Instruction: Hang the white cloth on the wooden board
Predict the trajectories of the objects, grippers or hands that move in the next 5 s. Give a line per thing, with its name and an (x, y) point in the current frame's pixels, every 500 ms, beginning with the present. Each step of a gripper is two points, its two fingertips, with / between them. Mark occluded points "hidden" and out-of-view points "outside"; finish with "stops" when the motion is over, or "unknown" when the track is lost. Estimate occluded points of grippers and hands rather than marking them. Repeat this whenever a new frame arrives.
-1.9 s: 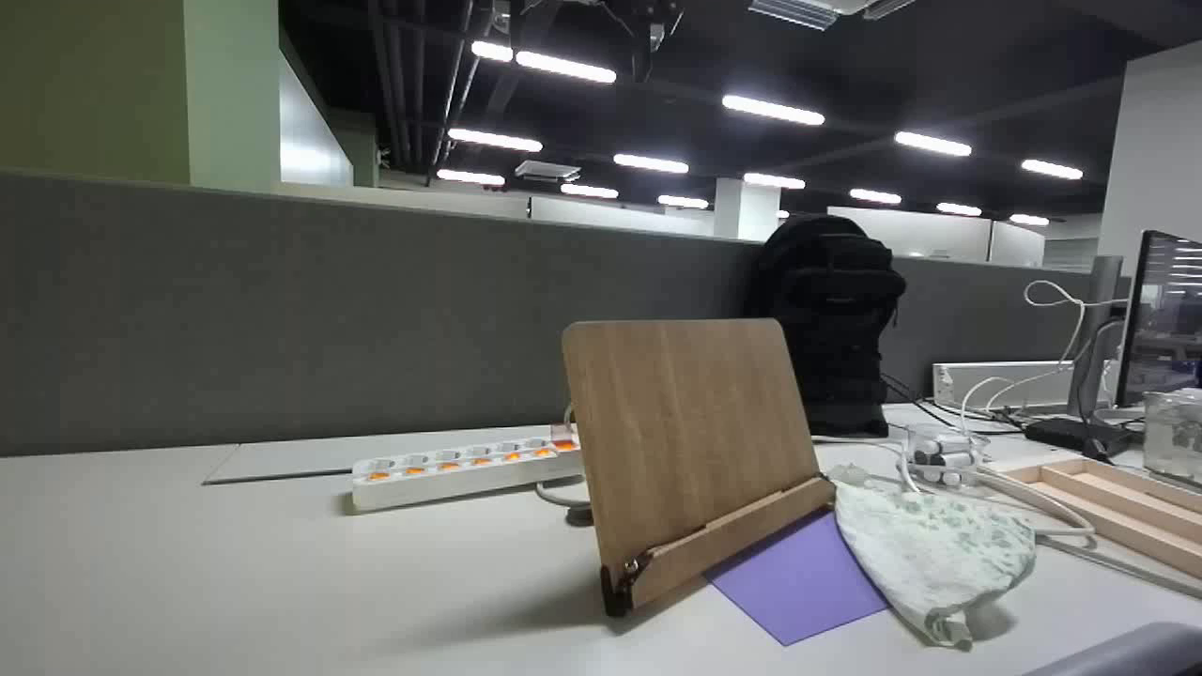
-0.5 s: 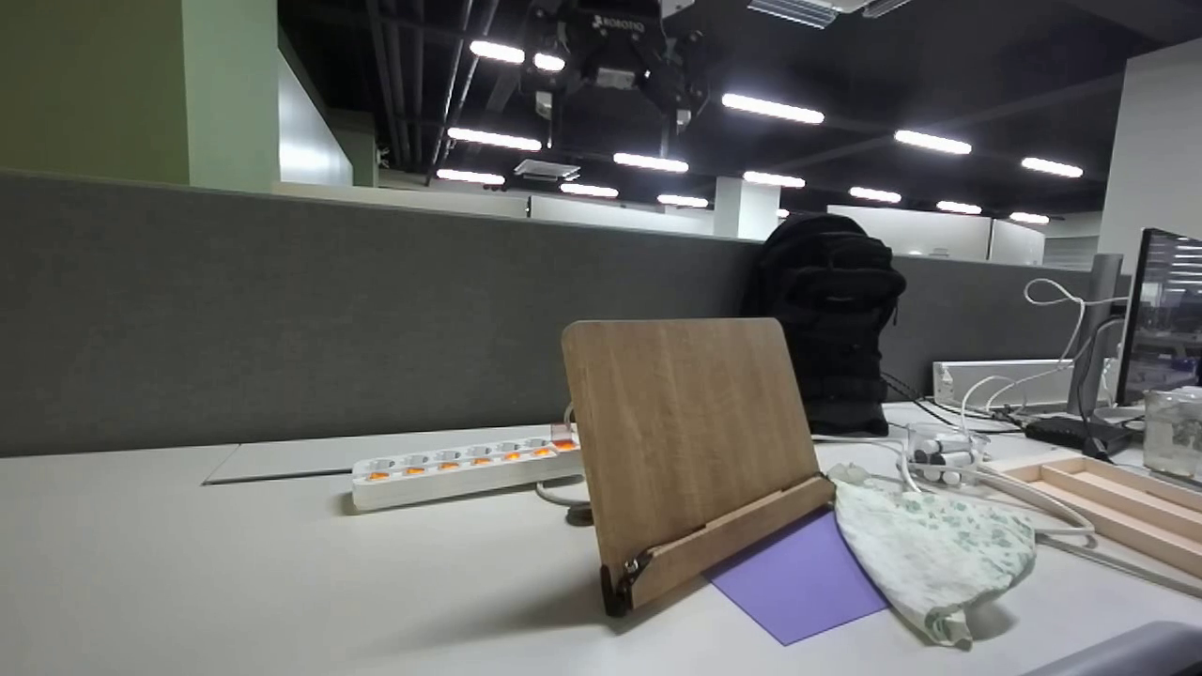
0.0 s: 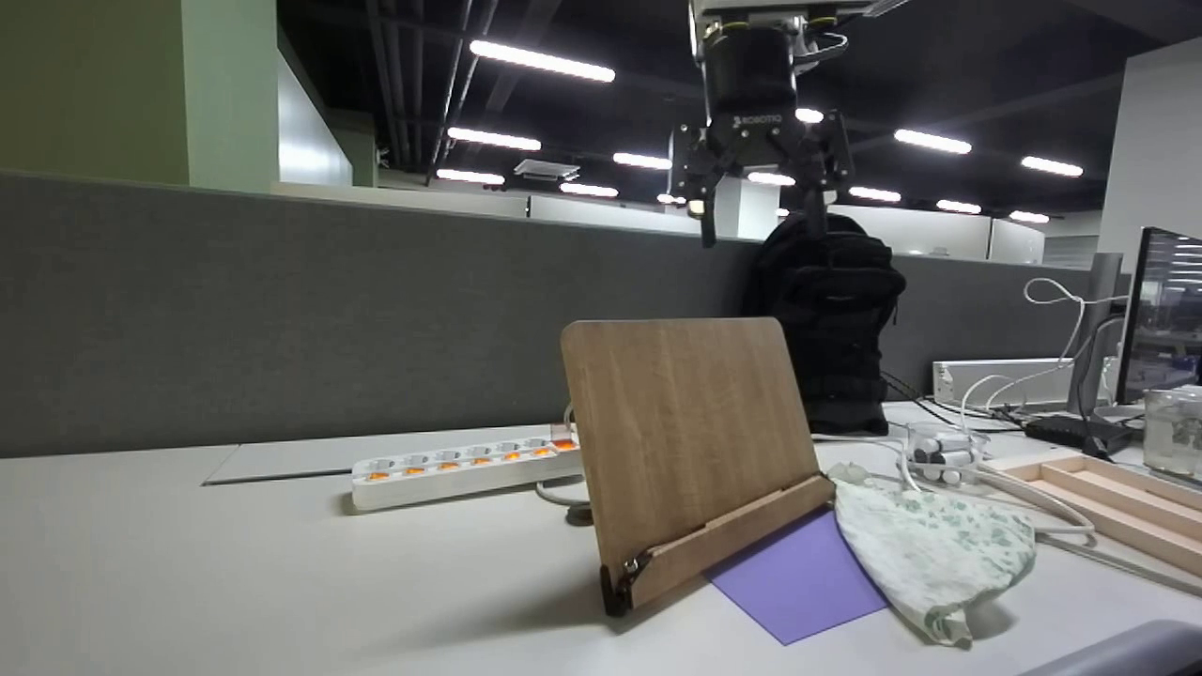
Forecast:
gripper: (812, 240)/(714, 246) (830, 239)/(731, 243) (894, 301)/(801, 300) (940, 353)/(845, 349) (928, 369)/(841, 365) (977, 444)/(889, 444) (1010, 506)/(918, 504) (977, 519)/(890, 518) (974, 536)/(891, 537) (957, 549)/(912, 550) (930, 537)/(928, 537)

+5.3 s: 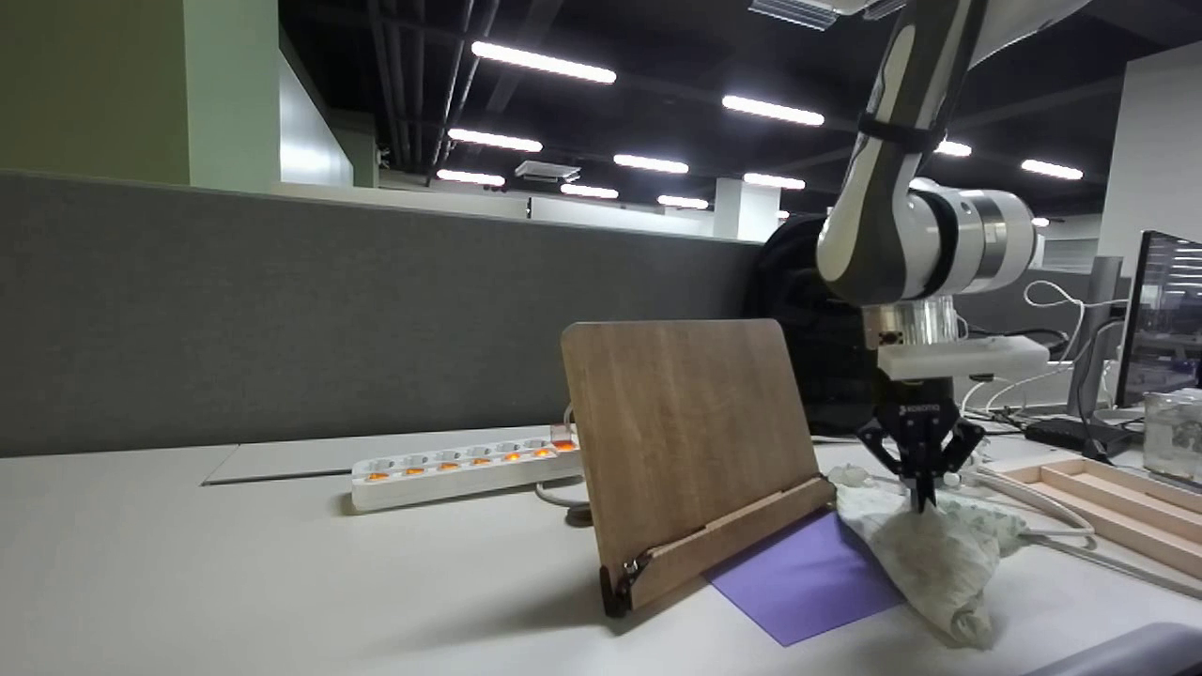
white floral cloth: (932, 548) (915, 479) (836, 389) (779, 328) (739, 286) (722, 288) (723, 325) (722, 326) (731, 337) stops
gripper: (927, 507)/(924, 507) (904, 413)/(902, 413) (827, 318)/(824, 319) (768, 271)/(765, 271) (718, 210)/(716, 211) (702, 227)/(700, 227) (689, 270)/(687, 271) (673, 273)/(671, 273) (701, 292)/(700, 292) (715, 288)/(714, 287) (696, 290)/(696, 290)

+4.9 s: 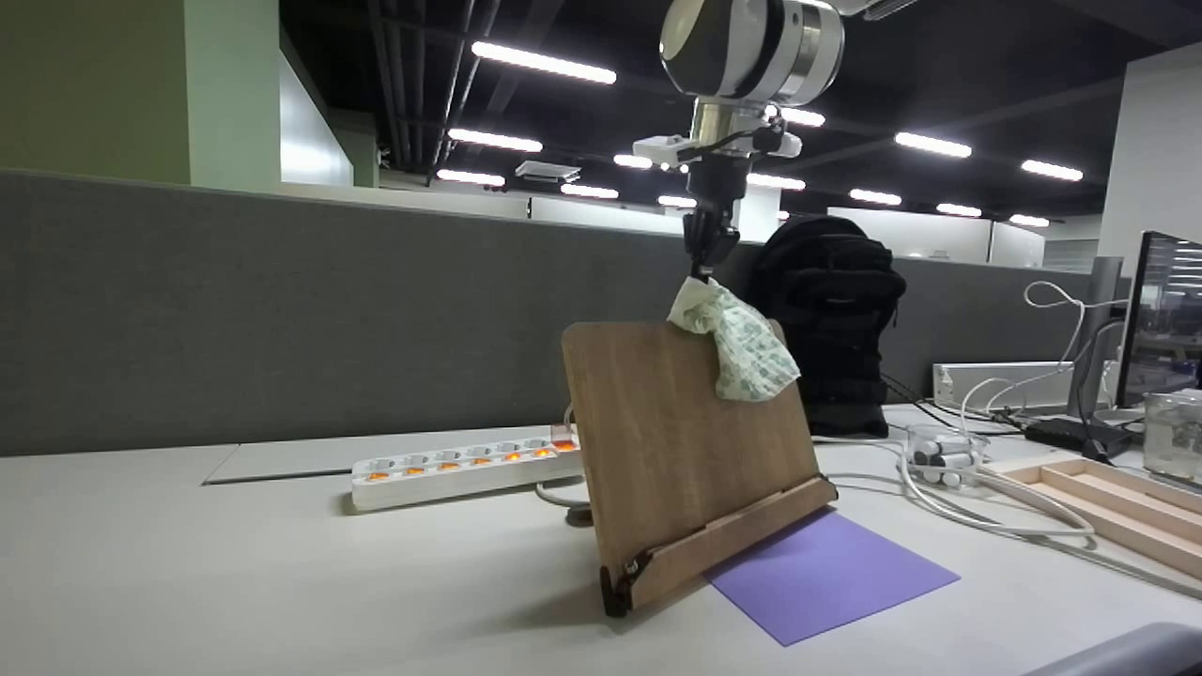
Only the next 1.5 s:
gripper: (698, 289)/(697, 289) (692, 296)/(691, 295) (683, 296)/(683, 295) (679, 319)/(679, 318)

